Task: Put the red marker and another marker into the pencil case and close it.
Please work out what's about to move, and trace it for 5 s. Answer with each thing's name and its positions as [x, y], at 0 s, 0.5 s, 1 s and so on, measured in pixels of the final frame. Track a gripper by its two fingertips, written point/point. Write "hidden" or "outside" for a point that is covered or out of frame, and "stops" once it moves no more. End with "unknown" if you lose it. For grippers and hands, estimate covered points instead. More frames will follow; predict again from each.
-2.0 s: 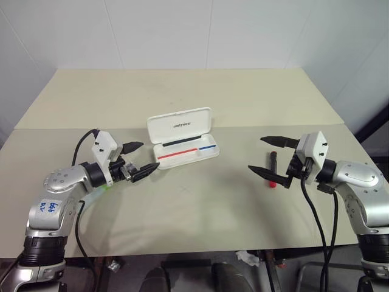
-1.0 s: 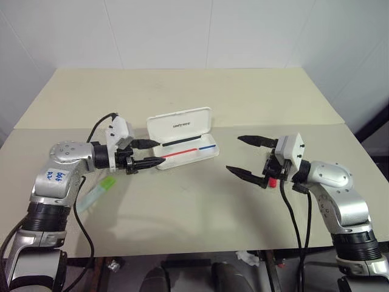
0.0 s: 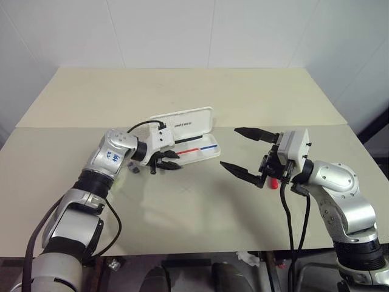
white pencil case: [184, 138] [184, 138] [188, 144] [194, 153] [202, 162] [203, 165] [203, 167] stops
left gripper: [180, 158]/[182, 167] [173, 159]/[175, 168] [175, 167]/[176, 173] [178, 177]/[179, 183] [183, 187]/[184, 192] [188, 190]/[189, 199] [192, 193]/[193, 205] [191, 170]/[191, 191] [177, 145]/[179, 173] [165, 136]/[169, 165] [161, 139]/[166, 167]
right gripper: [234, 130]/[219, 162] [239, 127]/[223, 160] [243, 131]/[230, 163] [250, 138]/[238, 169] [254, 144]/[242, 173] [254, 142]/[242, 172] [254, 141]/[241, 171] [257, 138]/[243, 161] [272, 147]/[258, 160] [281, 164]/[271, 169] [280, 164]/[269, 167]

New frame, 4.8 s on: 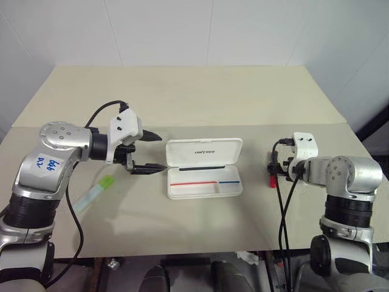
black marker with red cap: [274, 170] [274, 170] [256, 171] [238, 171] [211, 175] [200, 173] stops
left gripper: [162, 139]/[167, 168] [159, 137]/[165, 165] [150, 147]/[155, 174] [140, 156]/[145, 183] [137, 163]/[141, 190] [141, 164]/[146, 191] [146, 163]/[152, 190] [140, 162]/[150, 187] [120, 161]/[137, 180] [81, 182]/[102, 199] [74, 188]/[95, 206]
right gripper: [281, 164]/[268, 168] [278, 164]/[269, 167] [257, 165]/[253, 171] [236, 166]/[237, 176] [208, 170]/[209, 179] [196, 168]/[197, 176] [193, 159]/[196, 180] [198, 149]/[202, 179] [227, 141]/[229, 175] [246, 134]/[245, 166] [235, 141]/[235, 173]

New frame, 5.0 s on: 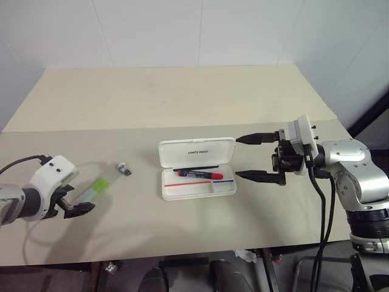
green highlighter: [89, 196] [89, 196] [100, 192] [118, 182] [154, 180] [185, 179] [188, 180] [190, 184] [194, 188] stops
left gripper: [74, 188]/[95, 206] [79, 193]/[97, 209] [93, 189]/[104, 201] [110, 179]/[117, 190] [150, 175]/[153, 187] [184, 173]/[184, 186] [187, 174]/[187, 187] [188, 178]/[188, 191] [196, 173]/[194, 201] [161, 165]/[161, 193] [126, 156]/[129, 185]
right gripper: [235, 141]/[235, 173] [235, 141]/[233, 174] [238, 138]/[235, 171] [242, 136]/[238, 169] [248, 140]/[241, 171] [253, 143]/[244, 173] [259, 151]/[250, 182] [260, 148]/[250, 179] [260, 146]/[249, 177] [251, 144]/[243, 175] [243, 142]/[237, 172]

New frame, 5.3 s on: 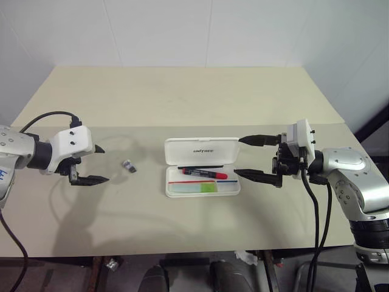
left gripper: [105, 151]/[109, 179] [123, 148]/[119, 174] [135, 146]/[122, 171] [137, 158]/[120, 178] [134, 163]/[113, 182] [130, 169]/[119, 178] [129, 170]/[121, 178] [120, 165]/[113, 179] [126, 179]/[128, 194] [123, 175]/[132, 187] [119, 172]/[138, 181]
right gripper: [238, 141]/[233, 171] [238, 141]/[233, 172] [239, 142]/[232, 172] [241, 139]/[234, 169] [251, 141]/[243, 171] [255, 139]/[248, 170] [254, 139]/[246, 170] [252, 140]/[244, 170] [245, 142]/[238, 172] [243, 143]/[236, 173] [242, 143]/[235, 173]

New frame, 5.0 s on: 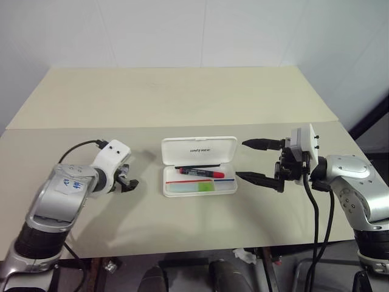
small grey eraser: [124, 171] [124, 171] [126, 169] [137, 160] [159, 166] [201, 171] [219, 176] [227, 184] [227, 188] stops
left gripper: [119, 172]/[138, 181] [115, 170]/[141, 175] [122, 165]/[134, 165] [134, 156]/[144, 157] [159, 162]/[161, 171] [200, 167]/[203, 176] [219, 172]/[221, 181] [228, 177]/[229, 187] [232, 176]/[233, 191] [224, 158]/[227, 184] [191, 135]/[198, 157]
right gripper: [242, 143]/[235, 173] [241, 146]/[235, 175] [242, 145]/[235, 175] [242, 143]/[237, 175] [247, 142]/[240, 172] [263, 142]/[253, 170] [270, 143]/[258, 170] [269, 145]/[256, 171] [269, 144]/[255, 170] [265, 142]/[252, 169] [260, 140]/[249, 167]

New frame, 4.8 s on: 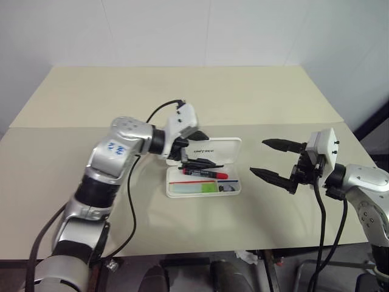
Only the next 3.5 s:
white pencil case: [203, 168] [203, 168] [203, 168] [202, 170] [205, 179] stops
left gripper: [209, 139]/[216, 164] [164, 130]/[170, 147] [157, 133]/[159, 138] [172, 141]/[173, 144] [180, 177]/[181, 180] [188, 179]/[188, 182] [161, 154]/[168, 169] [140, 139]/[151, 162]
right gripper: [261, 142]/[249, 169] [258, 138]/[249, 166] [257, 134]/[248, 164] [256, 133]/[247, 163] [252, 134]/[243, 164] [252, 136]/[241, 165] [256, 136]/[247, 164] [263, 136]/[254, 163]

